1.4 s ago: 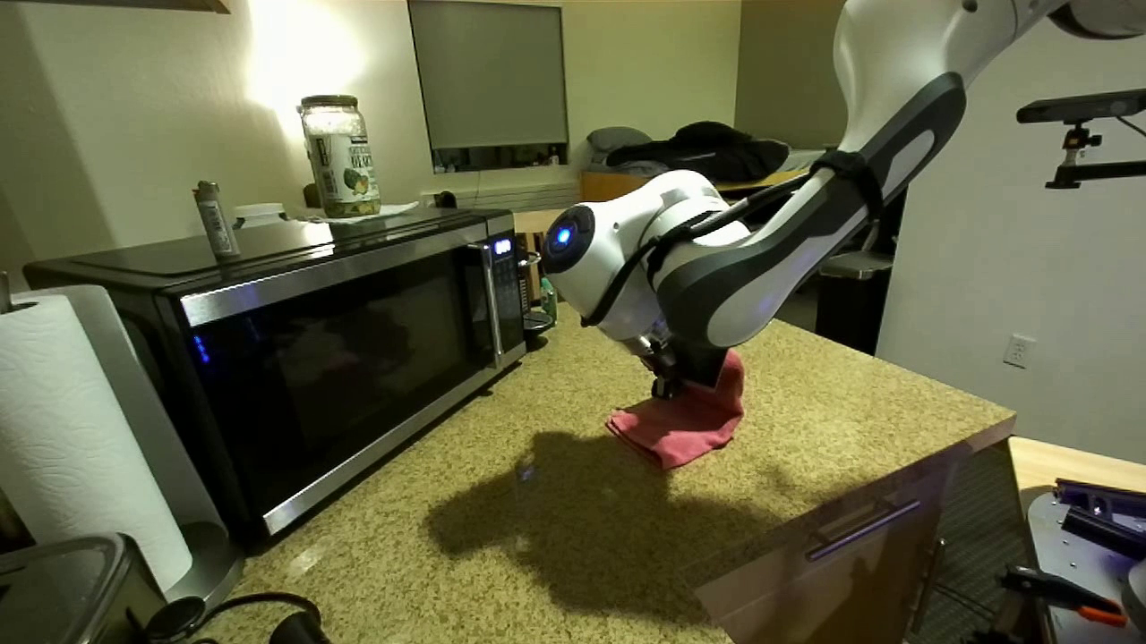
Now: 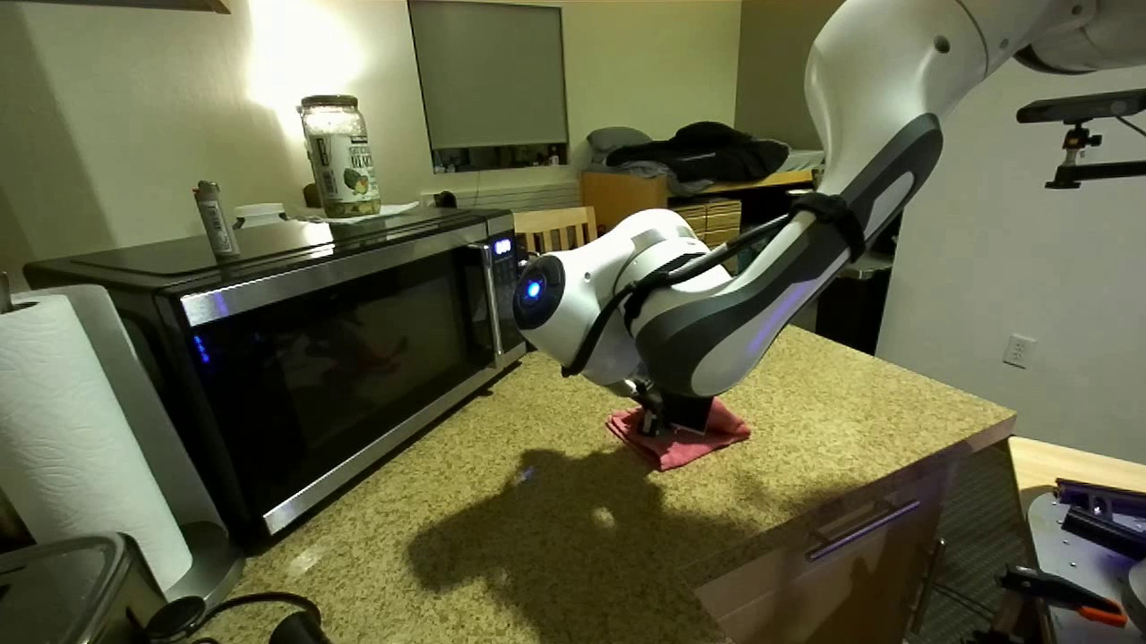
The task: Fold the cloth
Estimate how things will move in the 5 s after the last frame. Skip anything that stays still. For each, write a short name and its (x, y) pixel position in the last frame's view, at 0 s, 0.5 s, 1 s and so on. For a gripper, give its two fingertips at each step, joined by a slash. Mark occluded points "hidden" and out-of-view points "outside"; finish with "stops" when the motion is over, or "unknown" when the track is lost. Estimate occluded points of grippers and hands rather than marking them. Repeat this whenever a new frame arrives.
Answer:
gripper: (696, 386)/(686, 419) (697, 371)/(679, 427) (685, 375)/(666, 432) (665, 390)/(643, 446) (654, 395)/(616, 440) (680, 371)/(640, 411) (713, 382)/(671, 423) (716, 398)/(691, 423) (694, 412)/(690, 416) (701, 401)/(681, 423) (716, 392)/(680, 436)

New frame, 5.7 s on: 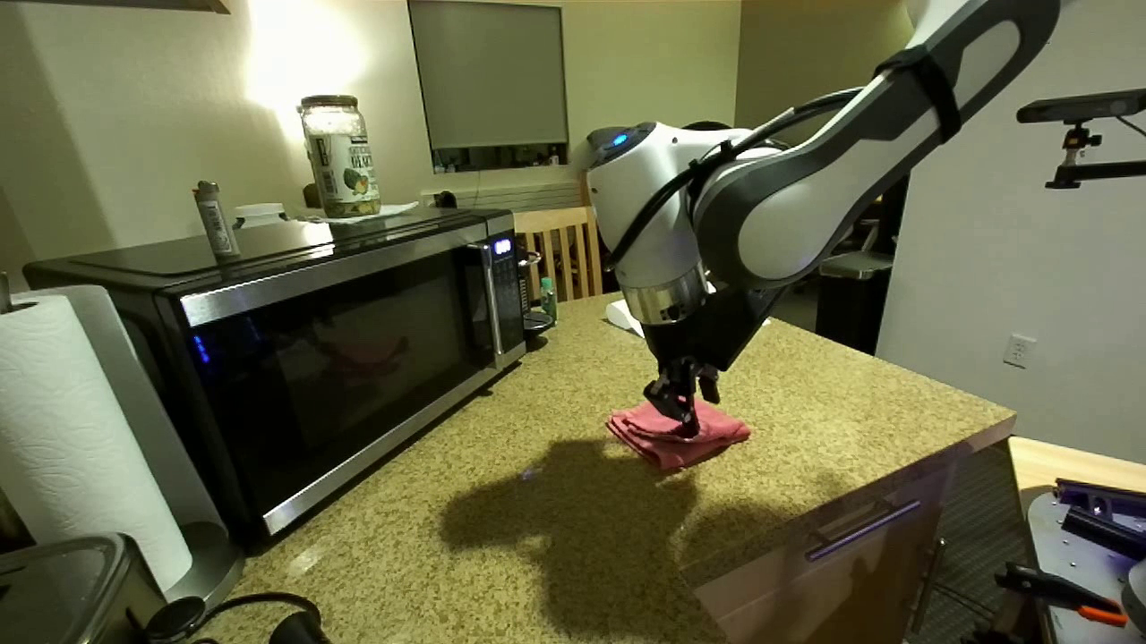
gripper: (712, 399)/(692, 425) (692, 409)/(690, 411) (696, 401)/(682, 418) (711, 388)/(680, 426) (713, 405)/(691, 431) (708, 420)/(705, 424) (709, 416)/(708, 417) (706, 413)/(705, 414) (704, 407)/(703, 409) (696, 393)/(695, 394) (689, 397)/(688, 398)

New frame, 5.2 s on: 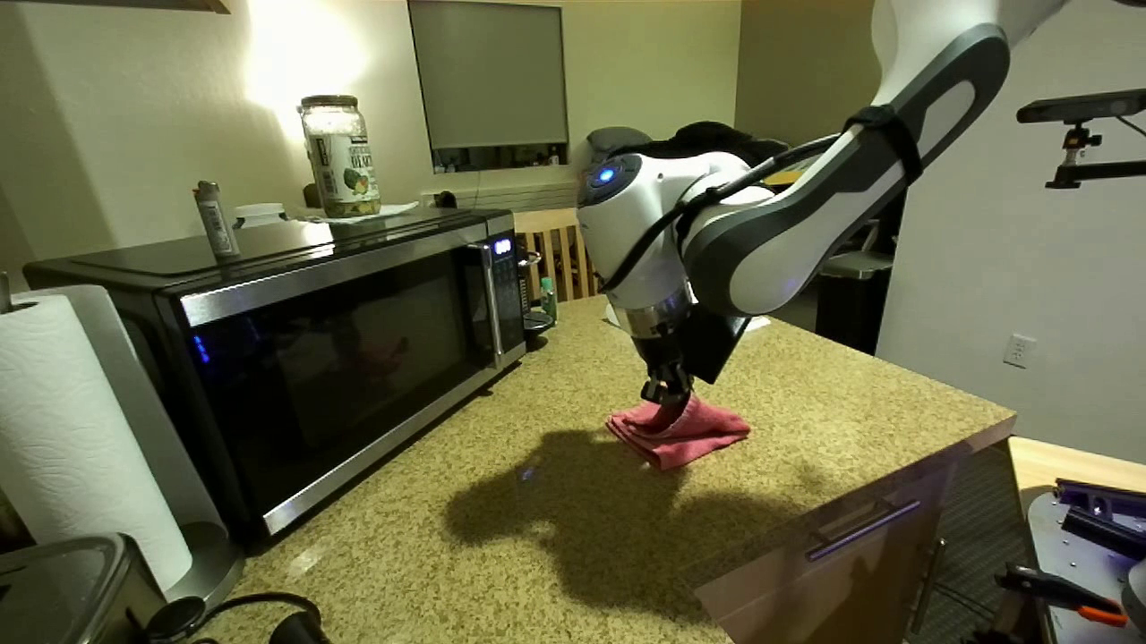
gripper: (688, 399)/(687, 400) (679, 400)/(678, 402) (665, 409)/(664, 411) (670, 415)/(661, 432) (679, 401)/(656, 444) (680, 370)/(639, 407) (709, 369)/(663, 401) (724, 395)/(674, 425) (710, 405)/(659, 434) (709, 391)/(659, 419) (731, 384)/(680, 411)

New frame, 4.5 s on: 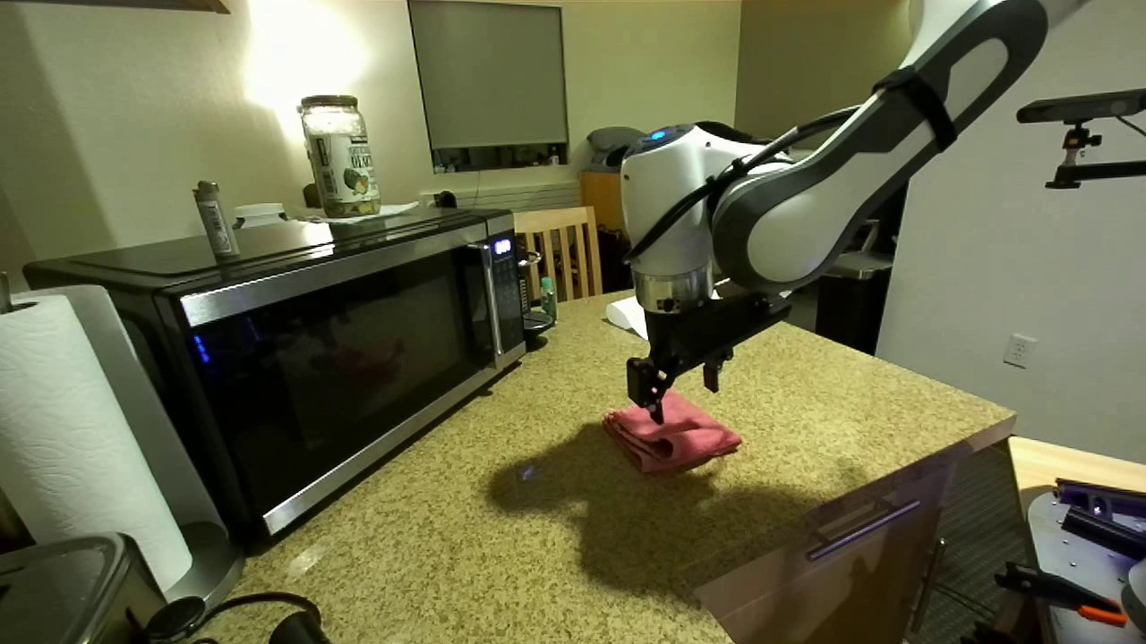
gripper: (710, 389)/(660, 417) (732, 385)/(682, 412) (747, 403)/(699, 434) (748, 411)/(700, 446) (741, 407)/(698, 444) (725, 417)/(685, 456) (718, 416)/(682, 455) (714, 382)/(679, 418) (716, 356)/(678, 389) (741, 333)/(700, 357) (771, 337)/(737, 358)

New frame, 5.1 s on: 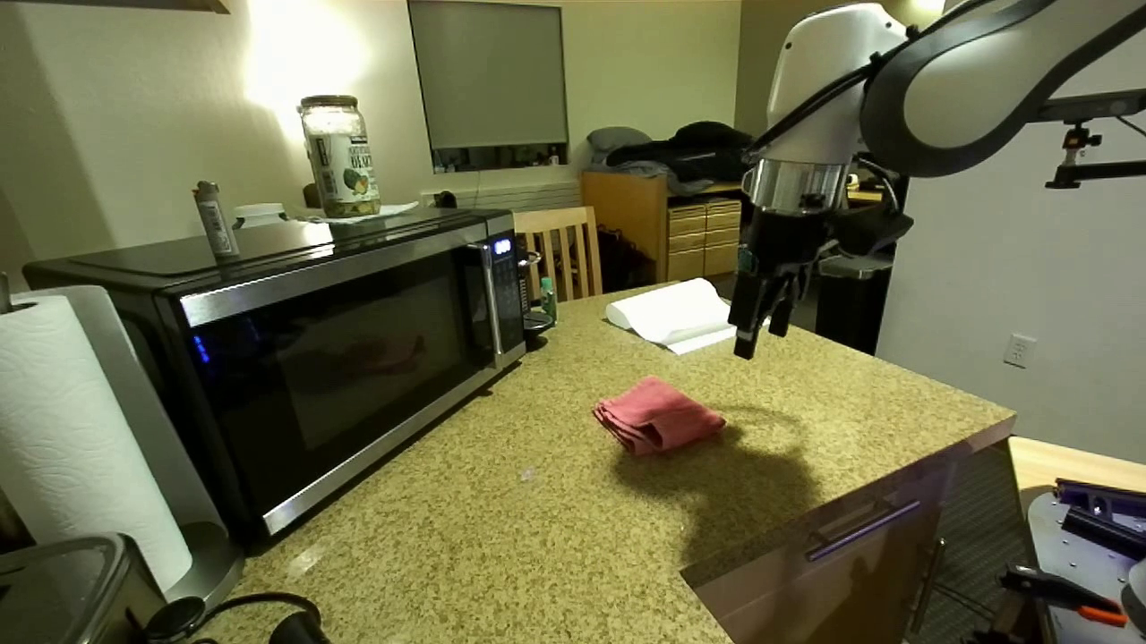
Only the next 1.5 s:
gripper: (777, 335)/(743, 356) (840, 293)/(827, 309) (857, 289)/(849, 304) (857, 289)/(849, 304)

